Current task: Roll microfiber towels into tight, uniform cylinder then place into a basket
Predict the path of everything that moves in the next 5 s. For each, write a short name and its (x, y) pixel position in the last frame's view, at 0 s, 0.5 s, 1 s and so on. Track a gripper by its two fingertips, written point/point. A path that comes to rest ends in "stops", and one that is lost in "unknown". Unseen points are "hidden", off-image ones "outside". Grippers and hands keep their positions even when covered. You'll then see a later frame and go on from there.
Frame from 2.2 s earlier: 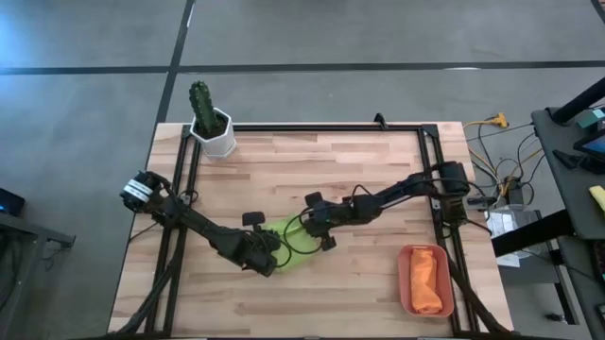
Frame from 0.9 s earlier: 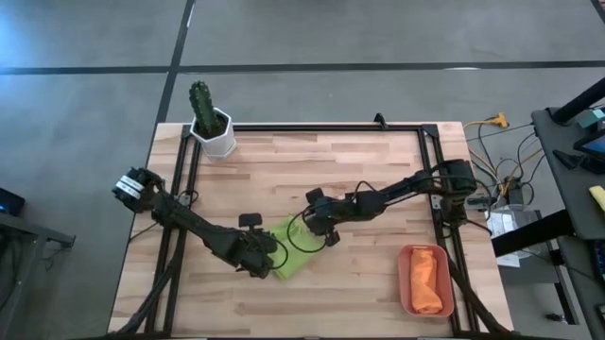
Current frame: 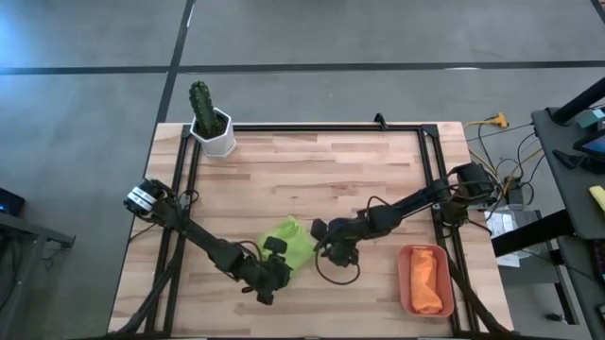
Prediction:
green microfiber towel: (285, 247) (285, 246) (283, 246) (287, 246) (300, 249) (306, 255) (306, 257) (306, 257) (307, 256) (311, 257) (316, 262)
robot's left gripper: (293, 269)/(291, 277) (290, 268)/(288, 276) (289, 268)/(288, 276) (289, 271)/(288, 278) (288, 277)/(286, 285) (295, 289)/(293, 297) (301, 276)/(301, 291) (300, 266)/(302, 283) (301, 269)/(302, 276) (305, 279)/(305, 279) (312, 281)/(312, 281)
robot's right gripper: (320, 255)/(314, 250) (314, 255)/(308, 250) (313, 252)/(308, 247) (312, 251)/(311, 249) (330, 259)/(330, 259) (328, 270)/(328, 270) (322, 272)/(322, 272) (320, 271)/(320, 271) (320, 272)/(320, 272) (333, 275)/(333, 275) (335, 265)/(334, 265)

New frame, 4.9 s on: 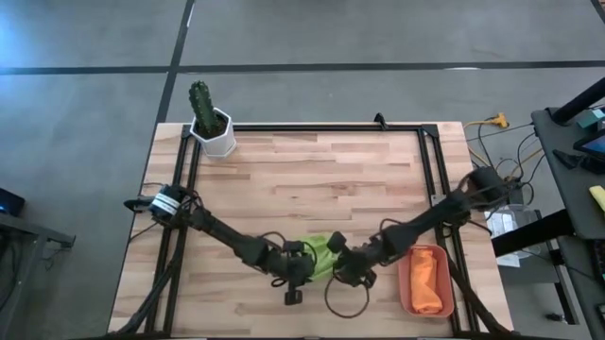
green microfiber towel: (316, 261) (320, 267) (322, 269) stops
robot's left gripper: (310, 281)/(310, 281) (311, 285)/(311, 285) (310, 286)/(310, 286) (310, 291)/(310, 291) stops
robot's right gripper: (334, 267)/(334, 267) (342, 268)/(341, 267) (348, 283)/(341, 278) (332, 272)/(326, 268) (339, 281)/(338, 280) (332, 280)/(332, 280) (331, 283)/(331, 283) (332, 282)/(332, 282) (348, 283)/(346, 281) (350, 298)/(342, 291) (338, 295)/(327, 279)

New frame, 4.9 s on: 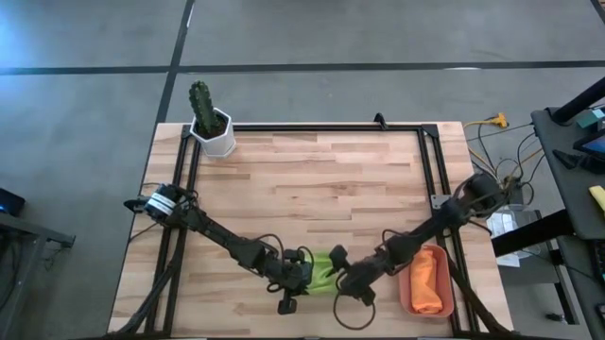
green microfiber towel: (321, 273) (321, 272) (320, 272) (317, 274) (313, 274) (313, 264) (312, 255) (314, 252) (317, 251) (325, 253) (331, 264)
robot's left gripper: (309, 292)/(309, 292) (310, 292)/(310, 292) (306, 294)/(306, 294) (300, 302)/(300, 302) (302, 298)/(300, 306) (309, 293)/(304, 304) (305, 272)/(303, 281) (302, 264)/(302, 272) (304, 256)/(305, 266) (312, 249)/(313, 256) (313, 272)/(313, 272)
robot's right gripper: (337, 292)/(326, 276) (331, 288)/(324, 274) (331, 288)/(327, 282) (330, 290)/(329, 290) (332, 279)/(332, 279) (328, 272)/(328, 272) (324, 267)/(324, 267) (323, 266)/(323, 266) (323, 267)/(323, 267) (325, 272)/(325, 272) (331, 275)/(330, 274)

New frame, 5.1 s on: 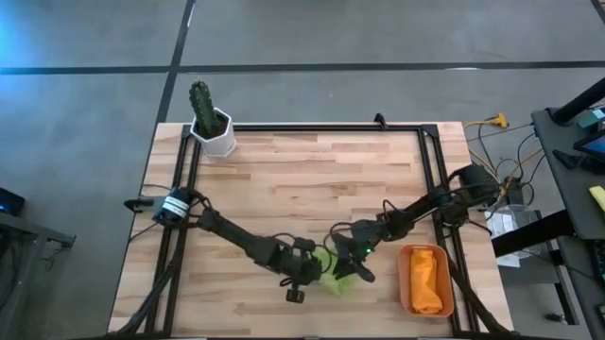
green microfiber towel: (333, 266) (331, 261) (331, 260) (330, 258) (326, 259) (323, 261) (322, 261) (327, 255) (335, 246) (343, 236) (344, 233)
robot's left gripper: (312, 277)/(312, 278) (312, 267)/(312, 267) (314, 266)/(314, 266) (313, 274)/(313, 274) (310, 276)/(310, 276) (316, 268)/(316, 268) (316, 268)/(316, 268) (317, 265)/(317, 266) (320, 254)/(317, 265) (327, 247)/(322, 257) (332, 233)/(329, 242)
robot's right gripper: (334, 278)/(332, 275) (352, 269)/(348, 261) (345, 271)/(344, 269) (339, 248)/(339, 248) (346, 252)/(345, 249) (340, 274)/(336, 258) (332, 269)/(330, 260) (333, 266)/(333, 266) (343, 258)/(343, 258) (351, 250)/(351, 249) (350, 248)/(350, 248)

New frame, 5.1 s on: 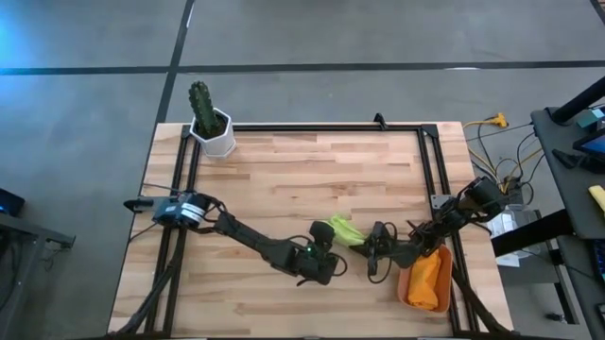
green microfiber towel: (344, 233) (346, 233) (349, 238) (346, 249) (341, 261) (335, 253) (335, 254) (336, 257) (337, 261) (339, 262) (343, 262)
robot's left gripper: (334, 233)/(332, 242) (343, 232)/(341, 242) (344, 242)/(344, 244) (332, 255)/(332, 255) (330, 262)/(330, 262) (334, 256)/(334, 256) (337, 261)/(337, 261) (341, 261)/(341, 262) (338, 259)/(337, 262) (333, 262)/(327, 270) (340, 262)/(334, 270)
robot's right gripper: (349, 248)/(350, 248) (349, 249)/(349, 249) (350, 257)/(350, 254) (356, 274)/(354, 259) (363, 270)/(359, 258) (347, 275)/(344, 263) (341, 263)/(340, 250) (343, 261)/(342, 255) (347, 270)/(347, 270) stops

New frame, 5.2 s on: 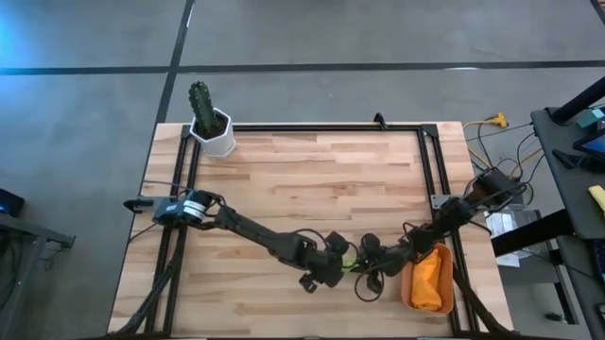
green microfiber towel: (345, 262) (341, 263) (339, 260) (339, 257) (343, 255) (348, 243) (346, 249) hidden hidden hidden hidden
robot's left gripper: (340, 261)/(335, 269) (345, 261)/(339, 270) (348, 252)/(342, 263) (346, 252)/(345, 255) (338, 249)/(338, 249) (339, 230)/(339, 230) (343, 240)/(343, 241) (345, 255)/(345, 256) (338, 247)/(338, 247) (338, 254)/(337, 255) (338, 257)/(338, 259)
robot's right gripper: (351, 268)/(351, 268) (347, 266)/(347, 266) (344, 262)/(344, 261) (344, 262)/(345, 261) (349, 273)/(347, 261) (343, 258)/(344, 243) (343, 249)/(343, 236) (345, 249)/(345, 238) (343, 256)/(343, 244) (339, 253)/(340, 245) (340, 248)/(341, 248)

